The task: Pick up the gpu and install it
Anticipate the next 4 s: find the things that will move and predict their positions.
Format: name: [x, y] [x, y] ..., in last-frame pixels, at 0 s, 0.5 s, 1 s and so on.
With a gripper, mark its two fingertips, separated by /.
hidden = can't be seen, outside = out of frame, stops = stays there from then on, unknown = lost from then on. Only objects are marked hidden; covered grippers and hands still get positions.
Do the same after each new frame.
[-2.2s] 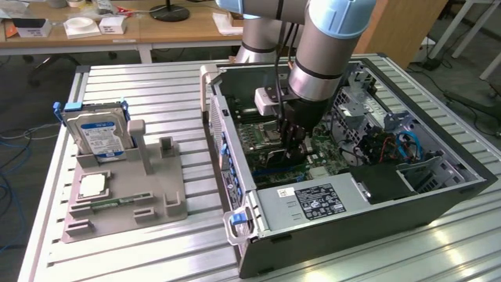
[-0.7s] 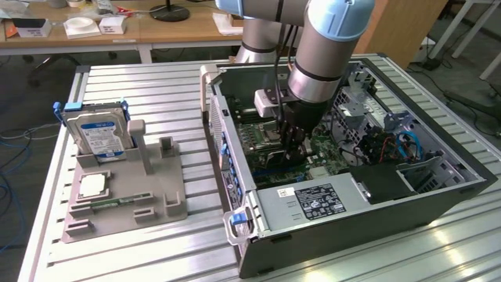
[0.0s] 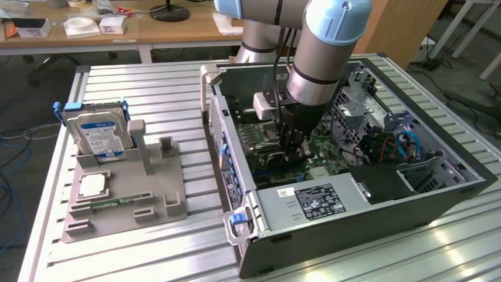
gripper: [281, 159]/[284, 165] [281, 159]/[284, 165] [281, 159]/[284, 165] [281, 159]/[284, 165] [281, 157]/[285, 166] [281, 155]/[285, 164] [282, 153]/[286, 162] [283, 150]/[287, 159] [284, 147]/[288, 156]

